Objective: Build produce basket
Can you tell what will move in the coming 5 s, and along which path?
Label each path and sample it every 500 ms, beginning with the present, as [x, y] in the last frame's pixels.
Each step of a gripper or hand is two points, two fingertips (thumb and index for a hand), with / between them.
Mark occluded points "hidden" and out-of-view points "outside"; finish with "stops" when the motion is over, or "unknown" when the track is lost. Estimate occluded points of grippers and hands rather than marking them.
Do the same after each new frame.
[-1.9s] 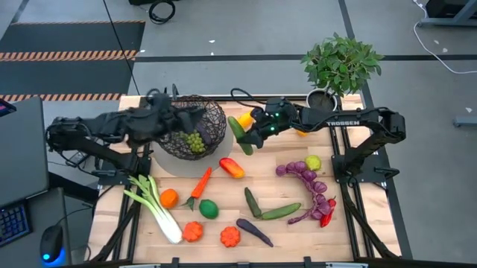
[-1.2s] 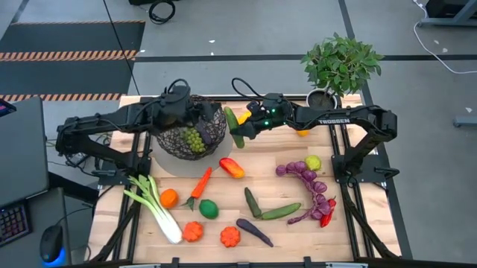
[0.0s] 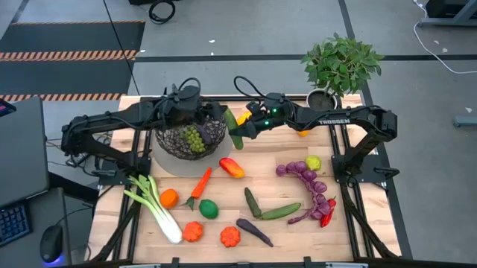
green cucumber: [234, 129] [234, 128] [233, 127] [232, 124] [232, 123] [232, 124] [227, 121] [208, 120] [205, 126] [207, 130] [207, 130]
robot's left gripper: [217, 108]/[228, 107] [225, 115]/[236, 116] [221, 119]/[233, 120] [221, 118]/[233, 118] [224, 115]/[235, 114] [228, 115]/[233, 115] [224, 114]/[229, 114] [205, 108]/[210, 109] [193, 113]/[206, 116] [214, 114]/[225, 115] [226, 112]/[235, 111]
robot's right gripper: [229, 133]/[230, 132] [229, 132]/[230, 131] [229, 131]/[230, 129] [229, 127]/[230, 125] [228, 127]/[229, 126] [228, 127]/[229, 126] [229, 126]/[230, 125] [232, 132]/[234, 132] [234, 133]/[238, 132] [245, 128]/[251, 122] [252, 114]/[257, 107]

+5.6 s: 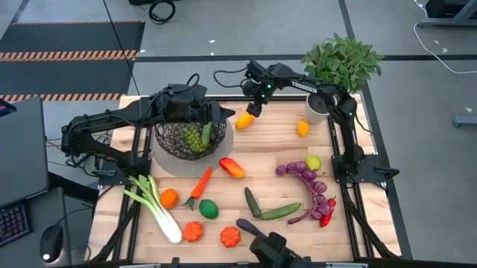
yellow mango: [246, 120] [246, 120] [246, 120] [246, 120] [246, 120] [244, 121] [248, 123] [252, 127] [256, 136] [251, 127] [241, 119]
human hand: outside outside outside [277, 264]/[278, 246] [266, 266]/[265, 250] [263, 266]/[262, 251] [253, 264]/[270, 256] [245, 263]/[276, 260] outside outside outside
robot's left gripper: [227, 113]/[235, 113] [228, 115]/[235, 115] [228, 116]/[235, 117] [229, 119]/[236, 120] [229, 122]/[237, 124] [230, 130]/[237, 131] [230, 130]/[237, 132] [229, 121]/[236, 122] [226, 109]/[234, 112] [221, 104]/[229, 107] [206, 89]/[213, 90]
robot's right gripper: [249, 114]/[254, 106] [250, 115]/[257, 109] [253, 119]/[257, 111] [254, 119]/[253, 109] [248, 126]/[245, 116] [245, 125]/[242, 115] [248, 130]/[245, 120] [252, 133]/[252, 124] [252, 140]/[253, 132] [248, 132]/[249, 124] [235, 120]/[238, 112]

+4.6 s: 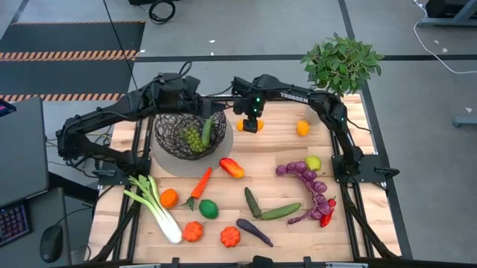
yellow mango: [250, 125] [238, 118] [223, 122] [213, 119] [209, 114] [212, 120] [214, 124] stops
robot's left gripper: [218, 102]/[225, 105] [204, 88]/[211, 88] [200, 91]/[207, 91] [199, 97]/[205, 98] [198, 97]/[205, 98] [197, 112]/[205, 113] [189, 125]/[199, 126] [195, 134]/[204, 139] [186, 145]/[194, 154] [186, 146]/[195, 155] [184, 150]/[194, 158]
robot's right gripper: [246, 129]/[248, 121] [232, 120]/[235, 112] [219, 127]/[222, 119] [210, 123]/[213, 114] [203, 113]/[210, 102] [234, 136]/[239, 122] [257, 148]/[262, 135] [262, 154]/[272, 144] [237, 174]/[244, 161] [229, 171]/[237, 159] [229, 179]/[237, 165]

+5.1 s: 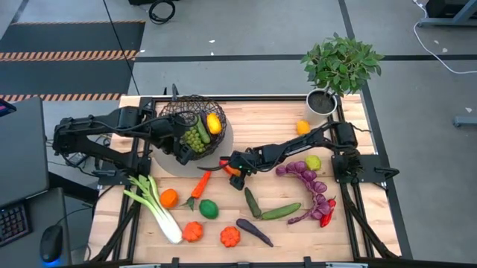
red-orange mango: [232, 167] [229, 156] [226, 145] [220, 140] [214, 139] [207, 139] stops
robot's left gripper: [184, 150]/[193, 158] [184, 150]/[194, 158] [189, 147]/[198, 154] [201, 129]/[208, 135] [201, 120]/[208, 125] [201, 126]/[207, 131] [205, 131]/[211, 138] [210, 133]/[216, 140] [207, 147]/[214, 154] [201, 171]/[213, 177] [207, 184]/[221, 189]
robot's right gripper: [231, 179]/[238, 166] [232, 175]/[237, 166] [230, 160]/[234, 150] [219, 138]/[225, 130] [215, 128]/[222, 117] [217, 136]/[223, 128] [242, 162]/[247, 151] [257, 154]/[262, 141] [276, 171]/[281, 157] [282, 181]/[287, 169] [285, 190]/[289, 176]

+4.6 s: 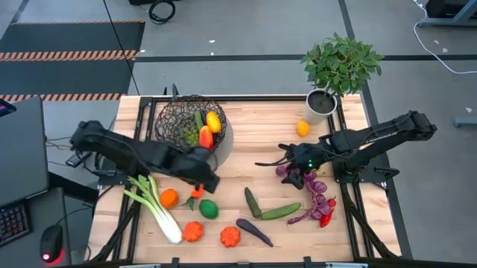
orange carrot: [199, 187] [199, 187] [199, 187] [199, 187] [199, 187] [199, 187] [199, 187] [199, 187] [204, 189] [212, 165] [204, 135]
robot's left gripper: [204, 177]/[216, 183] [206, 185]/[220, 189] [202, 190]/[215, 196] [201, 194]/[214, 200] [196, 192]/[209, 196] [192, 186]/[205, 191] [191, 188]/[203, 193] [194, 189]/[204, 193] [199, 191]/[206, 194] [211, 174]/[217, 178] [197, 131]/[203, 136]
robot's right gripper: [282, 182]/[287, 170] [285, 190]/[289, 176] [284, 190]/[288, 176] [282, 188]/[287, 175] [281, 188]/[287, 175] [280, 186]/[286, 173] [278, 181]/[284, 169] [277, 181]/[283, 171] [277, 182]/[283, 171] [275, 178]/[283, 168] [273, 176]/[282, 168]

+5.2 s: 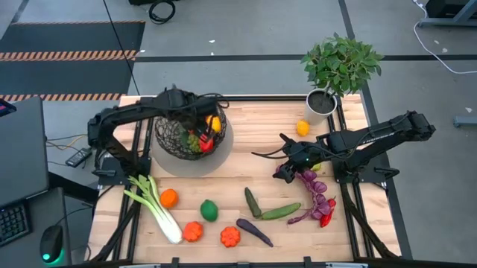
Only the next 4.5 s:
orange carrot: [197, 123] [186, 105] [184, 119] stops
green cucumber: [281, 212] [281, 212] [281, 212] [281, 212] [281, 212] [281, 212] [281, 212] [281, 212] [281, 212] [278, 193]
robot's left gripper: [194, 124]/[200, 129] [181, 106]/[188, 110] [181, 114]/[193, 121] [196, 138]/[207, 147] [212, 158]/[221, 169] [215, 163]/[222, 176] [226, 168]/[235, 178] [230, 175]/[240, 182] [230, 174]/[240, 182] [233, 160]/[241, 171]
robot's right gripper: [273, 176]/[282, 168] [273, 174]/[282, 166] [273, 173]/[281, 165] [273, 172]/[282, 164] [282, 185]/[292, 179] [288, 218]/[295, 203] [286, 220]/[286, 202] [281, 223]/[280, 205] [283, 217]/[282, 209] [278, 202]/[280, 195]

